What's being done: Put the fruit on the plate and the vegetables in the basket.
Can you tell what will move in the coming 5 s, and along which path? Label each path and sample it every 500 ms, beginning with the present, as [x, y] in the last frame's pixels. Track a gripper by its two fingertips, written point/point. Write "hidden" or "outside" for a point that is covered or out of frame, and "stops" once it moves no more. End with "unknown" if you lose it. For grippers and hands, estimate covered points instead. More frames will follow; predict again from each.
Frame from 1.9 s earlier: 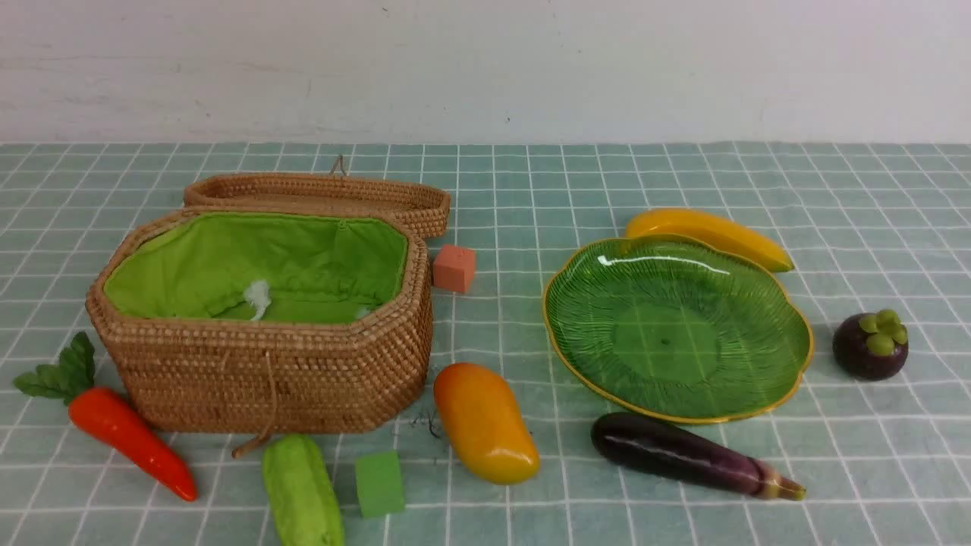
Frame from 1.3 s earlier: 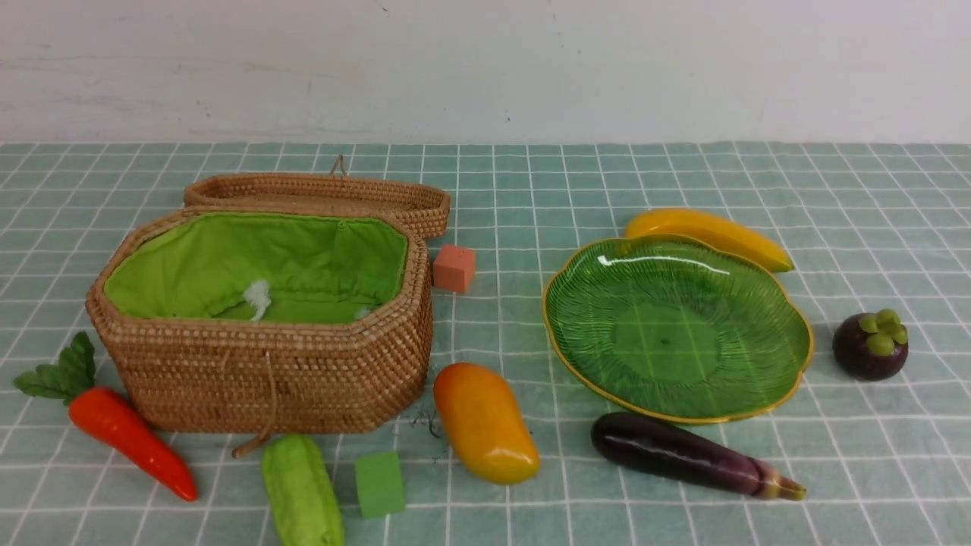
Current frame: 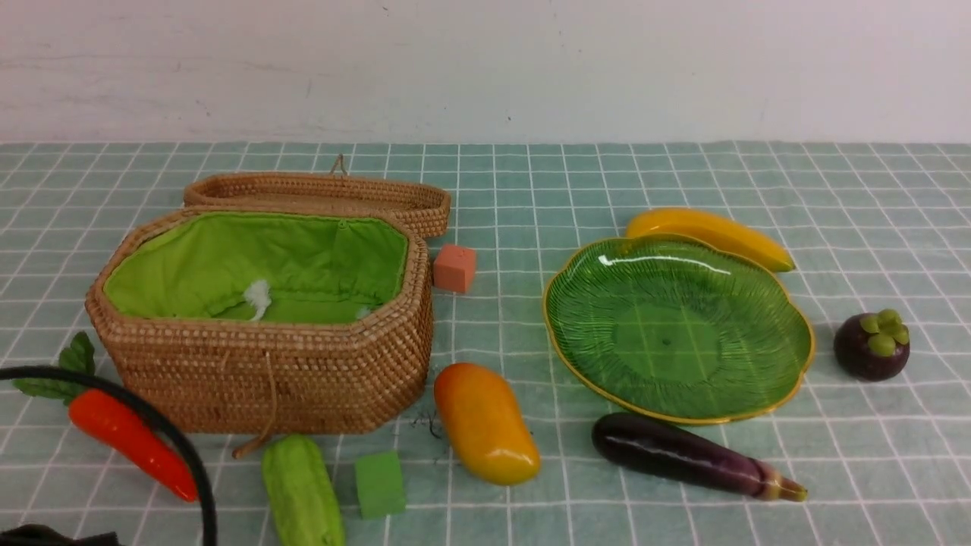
orange carrot with green leaves: [114, 422] [114, 422] [114, 422] [114, 422] [114, 422] [114, 422] [114, 422] [106, 414] [40, 366] [79, 285] [240, 215]
robot's left gripper: outside [116, 516]/[116, 516] [67, 490]/[68, 490] [113, 491]/[158, 459] [119, 489]/[162, 458] [129, 475]/[176, 444] [128, 488]/[185, 450] [145, 481]/[173, 462] [108, 452]/[138, 433] outside/[35, 372] [169, 231]/[185, 261]

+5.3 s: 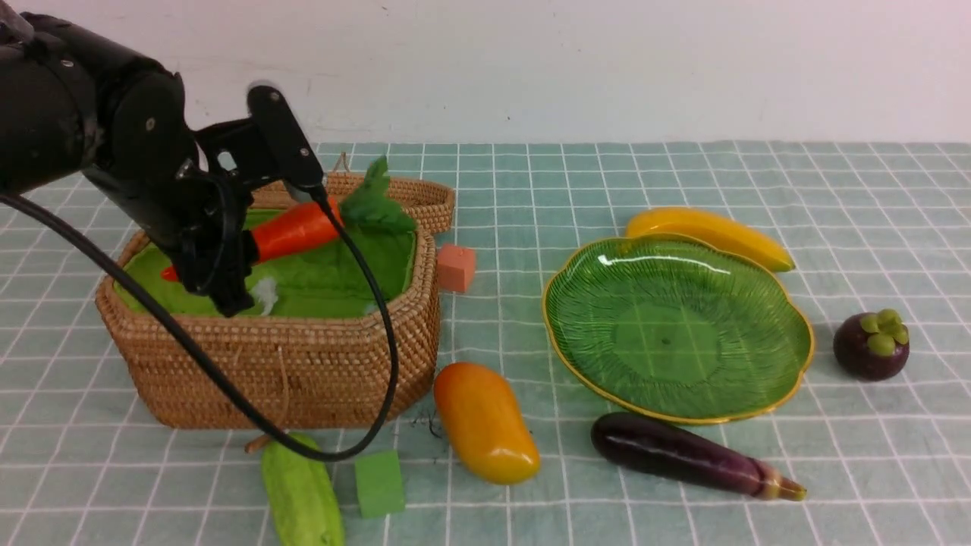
orange carrot with green leaves: [303, 228] [307, 257] [312, 286] [316, 315] [316, 315] [316, 315] [316, 315] [316, 315] hidden hidden hidden
light green cucumber: [303, 496] [303, 496] [303, 496] [303, 496] [253, 364] [202, 232] [241, 261] [247, 305] hidden hidden hidden
orange mango: [485, 423] [485, 423] [485, 423] [485, 423] [485, 423] [485, 423] [485, 423] [485, 423] [485, 423] [485, 423] [538, 382]
robot's left gripper: [222, 239]/[238, 276] [184, 269]/[226, 279] [294, 542]/[311, 544] [249, 509]/[333, 499] [235, 535]/[299, 532] [192, 206]/[237, 256] [198, 187]/[246, 259] [205, 233]/[212, 234] [483, 463]/[496, 466] [457, 421]/[545, 421] [464, 448]/[530, 448]

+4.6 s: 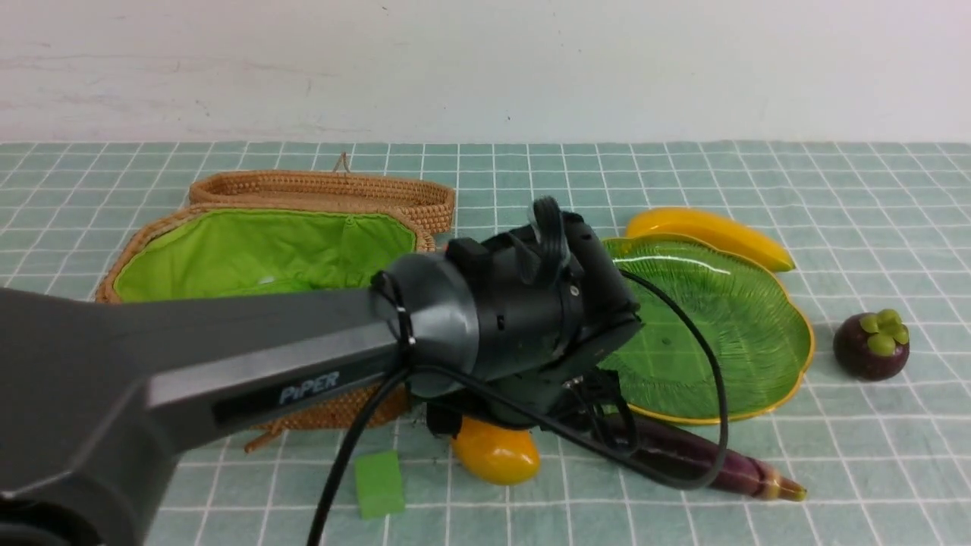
orange mango: [485, 423] [551, 371] [617, 319] [659, 302] [665, 335] [660, 343] stops
purple eggplant: [692, 457] [692, 457] [692, 457] [692, 457] [692, 457] [692, 457] [692, 457] [685, 457] [677, 460] [728, 380] [688, 189]
robot's left gripper: [457, 418]/[540, 417] [468, 449]/[528, 449] [575, 349]/[642, 371] [593, 312]/[643, 341] [575, 273]/[644, 306] [407, 180]/[407, 181] outside outside outside [146, 512]/[146, 513] [134, 469]/[134, 469]
robot's right gripper: outside outside outside outside outside [884, 390]/[911, 370] [737, 465]/[754, 432] [719, 503]/[733, 460] [699, 527]/[708, 487] [710, 413]/[731, 382] [724, 270]/[755, 253]

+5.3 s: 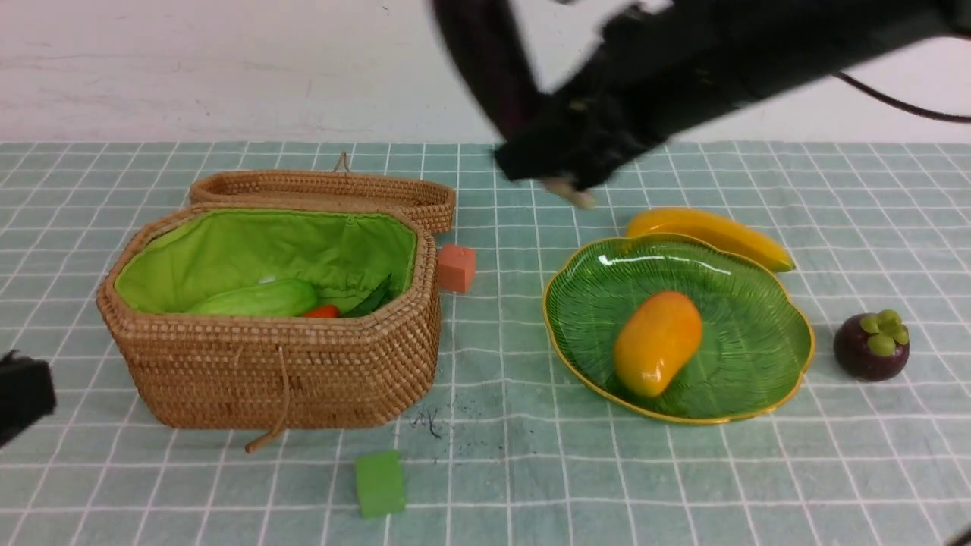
orange mango: [658, 344] [658, 344] [658, 344] [658, 344] [658, 344] [657, 344] [649, 340] [640, 336] [640, 335] [645, 336] [652, 337]
purple eggplant: [508, 83] [243, 224] [281, 267] [288, 276] stops
dark purple mangosteen: [871, 344] [871, 344] [871, 344] [873, 346] [883, 345] [868, 323] [803, 331] [737, 338] [724, 340] stops
yellow banana: [710, 235] [710, 235] [710, 235] [710, 235] [710, 235] [710, 235] [710, 235] [710, 235] [710, 235] [717, 227] [728, 198]
robot's left gripper: [39, 383]/[40, 383] [14, 372]/[14, 373] [45, 391]/[45, 391] [76, 404]/[77, 404] [76, 404]/[77, 404] [79, 385]/[81, 386] [84, 370]/[87, 371] [84, 370]/[87, 371] [84, 369]/[87, 372] [84, 370]/[87, 372] [83, 379]/[86, 381]
robot's right gripper: [494, 162]/[515, 132] [265, 267]/[294, 210] [702, 95]/[741, 73] [888, 289]/[948, 301] [834, 341]/[894, 352] [808, 275]/[861, 289] [721, 294]/[785, 296] [767, 201]/[807, 181] [734, 243]/[762, 222] [731, 256]/[750, 240] [779, 183]/[801, 174]

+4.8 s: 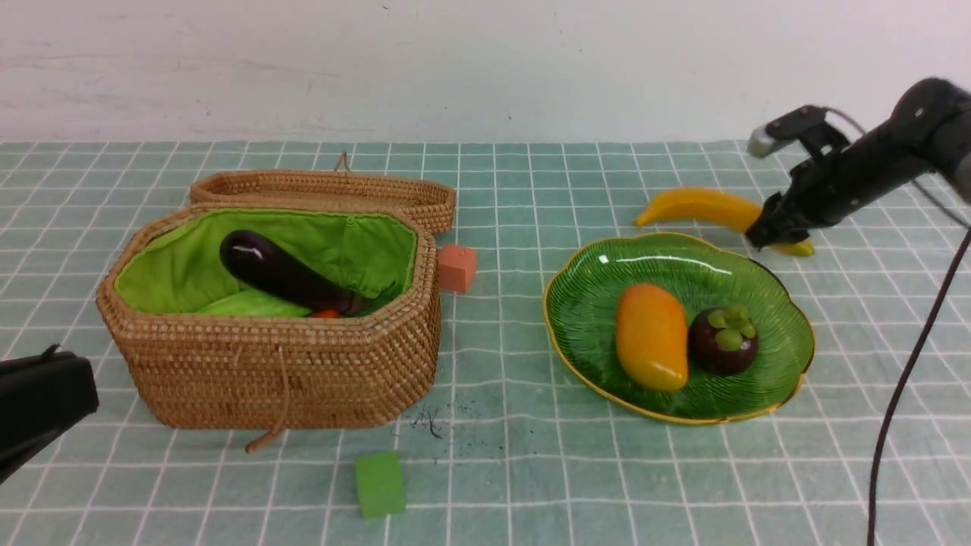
yellow banana: [727, 214] [730, 174] [714, 217] [697, 259] [684, 293] stops
robot's left gripper: [83, 378]/[86, 380] [76, 392]/[80, 394] [70, 414]/[73, 416] [58, 422]/[61, 424] outside outside outside outside outside [27, 518]/[27, 518] outside
robot's right gripper: [753, 238]/[771, 227] [759, 208]/[782, 200] [712, 290]/[742, 277] [792, 223]/[828, 215] outside outside outside outside stops

